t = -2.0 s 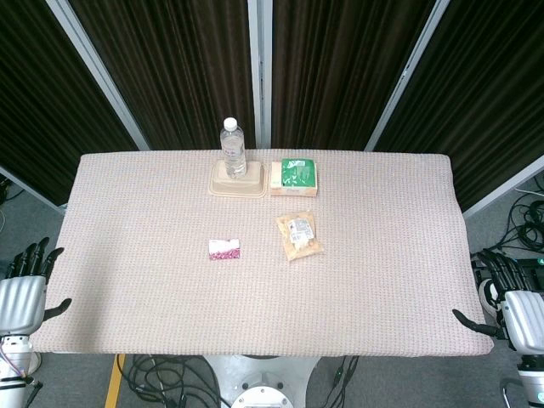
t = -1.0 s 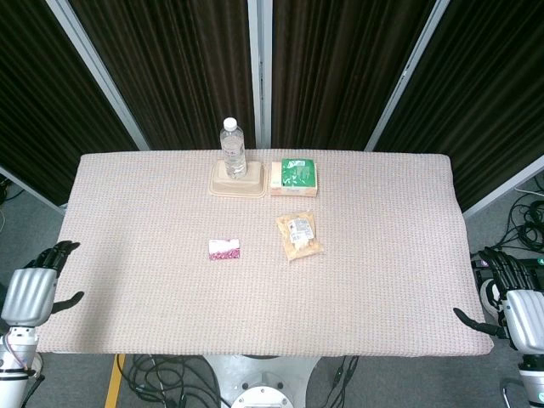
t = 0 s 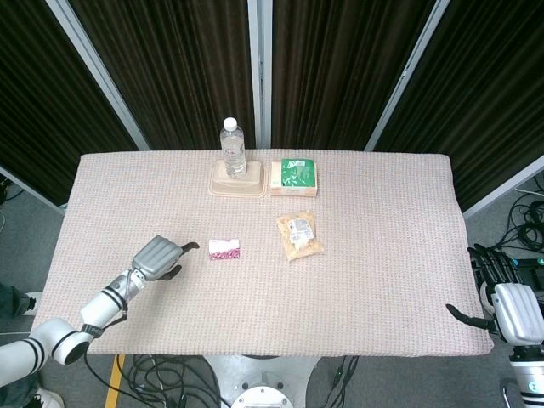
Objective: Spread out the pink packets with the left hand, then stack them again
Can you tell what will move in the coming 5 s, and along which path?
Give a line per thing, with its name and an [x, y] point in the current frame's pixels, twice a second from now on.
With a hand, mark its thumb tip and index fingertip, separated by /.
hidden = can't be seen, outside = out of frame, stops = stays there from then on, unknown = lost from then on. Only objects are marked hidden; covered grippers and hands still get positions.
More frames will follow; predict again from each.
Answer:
pink patterned packet: [224, 249] [224, 249] [224, 250] [228, 262] [230, 277] stops
pink patterned packet: hidden hidden hidden [226, 252] [227, 256] [227, 256] [224, 256] [222, 256] [219, 256] [212, 258] [195, 259]
left robot hand: [180, 267]/[199, 247] [197, 262]/[214, 242] [202, 263]/[219, 244] [206, 273]/[224, 256] [209, 284]/[229, 268] [213, 273]/[231, 252] [212, 271]/[230, 253] [201, 271]/[217, 252] [203, 272]/[219, 252] [205, 274]/[221, 256] [191, 275]/[207, 258]
right robot hand: [447, 305]/[468, 248] [447, 304]/[468, 247] [451, 304]/[473, 248] [453, 305]/[475, 249] [455, 305]/[477, 249] [456, 306]/[479, 250] stops

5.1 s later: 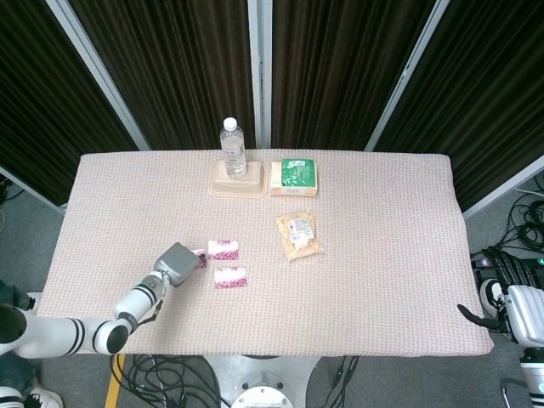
pink patterned packet: [224, 250] [224, 250] [224, 250] [224, 250] [224, 250] [225, 252] [226, 261] [228, 273] [230, 276] stops
left robot hand: [187, 275]/[203, 258] [187, 269]/[201, 248] [206, 264]/[218, 239] [214, 262]/[223, 238] [217, 261]/[225, 239] [217, 264]/[225, 241] [216, 273]/[225, 249] [218, 286]/[228, 262] [221, 289]/[230, 265] stops

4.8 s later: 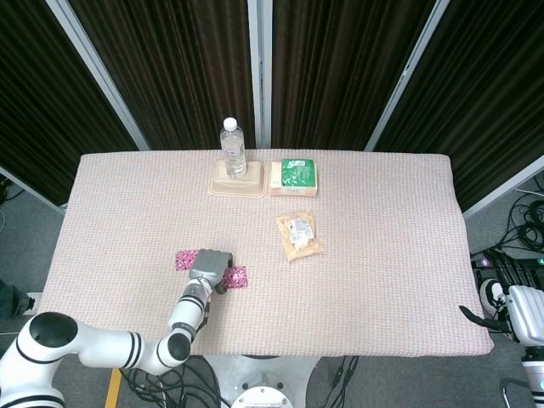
pink patterned packet: [191, 259] [191, 259] [191, 259] [191, 259] [191, 259] [192, 261] [207, 263] [222, 272] [231, 278] stops
left robot hand: [224, 291]/[230, 266] [224, 292]/[231, 267] [196, 275]/[202, 248] [186, 273]/[191, 248] [186, 273]/[190, 249] [186, 273]/[190, 251] [201, 275]/[205, 252] [215, 284]/[220, 262] [223, 289]/[229, 267] stops

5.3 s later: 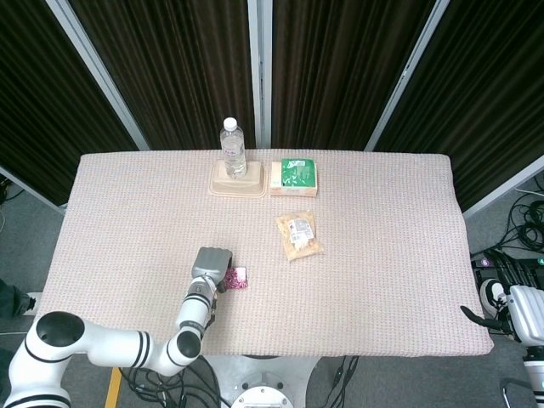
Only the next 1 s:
left robot hand: [224, 290]/[230, 267] [224, 289]/[230, 266] [210, 258]/[213, 230]

